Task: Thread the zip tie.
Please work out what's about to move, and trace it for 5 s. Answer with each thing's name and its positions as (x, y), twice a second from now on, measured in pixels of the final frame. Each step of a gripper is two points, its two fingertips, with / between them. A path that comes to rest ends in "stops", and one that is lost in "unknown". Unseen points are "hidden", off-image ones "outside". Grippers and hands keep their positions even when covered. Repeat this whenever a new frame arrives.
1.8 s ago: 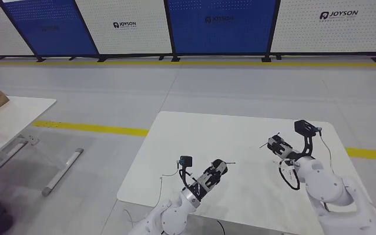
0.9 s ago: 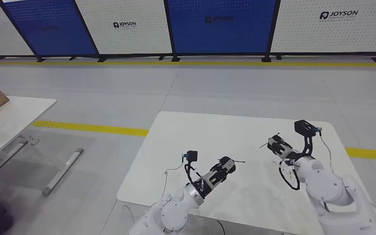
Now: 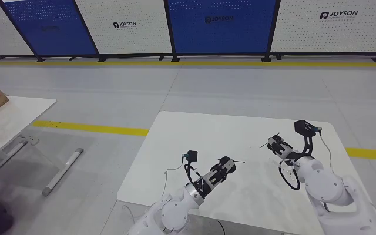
black zip tie: (231, 160) (231, 160) (230, 158) (230, 157) (229, 157) (225, 153) (225, 153) (225, 153) (227, 154) stops
black zip tie: (270, 140) (269, 143) (270, 143) (267, 146) (264, 149) (263, 150) (258, 148) (257, 148) (256, 150) (253, 152) (252, 151)
robot's left gripper: (233, 159)/(234, 159) (233, 159)/(234, 159) (233, 157)/(233, 157) (233, 158)/(233, 158) (233, 158)/(233, 158) (227, 152)/(227, 152) (227, 152)/(227, 152) (227, 152)/(227, 152) (230, 153)/(230, 153) stops
robot's right gripper: (268, 139)/(268, 139) (267, 142)/(267, 142) (268, 142)/(268, 142) (266, 144)/(266, 144) (261, 149)/(261, 149) (261, 149)/(261, 149) (256, 146)/(256, 147) (255, 146)/(256, 146) (256, 147)/(256, 147) (251, 150)/(251, 150) (250, 149)/(250, 149)

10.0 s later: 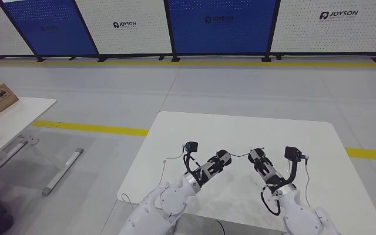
black zip tie: (251, 153) (247, 154) (247, 153) (248, 153) (249, 153) (248, 155) (247, 157) (246, 158) (246, 159) (248, 156) (247, 155)
robot's right gripper: (250, 150)/(250, 150) (245, 152)/(245, 152) (245, 151)/(245, 151) (247, 151)/(247, 151) (247, 150)/(249, 151) (246, 150)/(246, 151) (244, 150)/(244, 151) (243, 152)/(245, 153) (241, 152)/(245, 155) (238, 154)/(244, 156) (242, 154)/(242, 154)

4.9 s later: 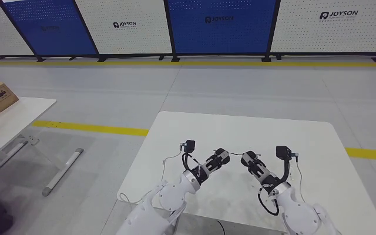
robot's left gripper: (228, 151)/(228, 151) (230, 152)/(231, 152) (224, 156)/(237, 153) (232, 152)/(234, 152) (236, 154)/(236, 154) (234, 153)/(235, 153) (233, 152)/(234, 152) (234, 153)/(234, 153) (236, 155)/(236, 155) (236, 157)/(237, 157) (232, 156)/(240, 156)
robot's right gripper: (242, 154)/(242, 154) (242, 152)/(242, 153) (242, 153)/(242, 153) (241, 153)/(241, 153) (241, 154)/(241, 154) (237, 154)/(242, 156) (239, 152)/(250, 157) (243, 153)/(243, 153) stops

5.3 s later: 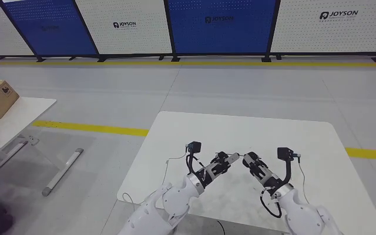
black zip tie: (248, 156) (248, 157) (248, 157) (248, 158) (251, 155) (248, 148) (248, 147) (249, 150) (252, 155) (252, 157) (250, 158)
robot's left gripper: (226, 156)/(239, 154) (233, 153)/(233, 153) (234, 155)/(234, 155) (236, 157)/(236, 157) (232, 152)/(232, 151) (229, 148)/(229, 147) (229, 147)/(229, 147) (230, 149)/(230, 149) (232, 153)/(232, 152) (234, 153)/(234, 153) (237, 157)/(238, 157)
robot's right gripper: (244, 155)/(244, 155) (244, 155)/(244, 155) (243, 156)/(243, 156) (242, 157)/(242, 157) (238, 157)/(250, 159) (242, 158)/(261, 164) (243, 158)/(261, 165) (243, 159)/(255, 163) (245, 157)/(253, 159) (249, 156)/(250, 156) (247, 157)/(247, 158)

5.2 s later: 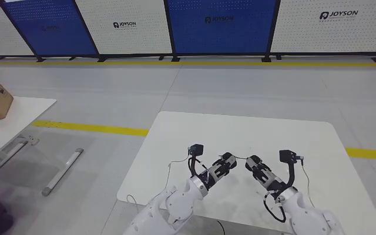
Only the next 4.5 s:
brown cardboard box: (4, 101) (2, 103) (1, 108) (1, 110) stops

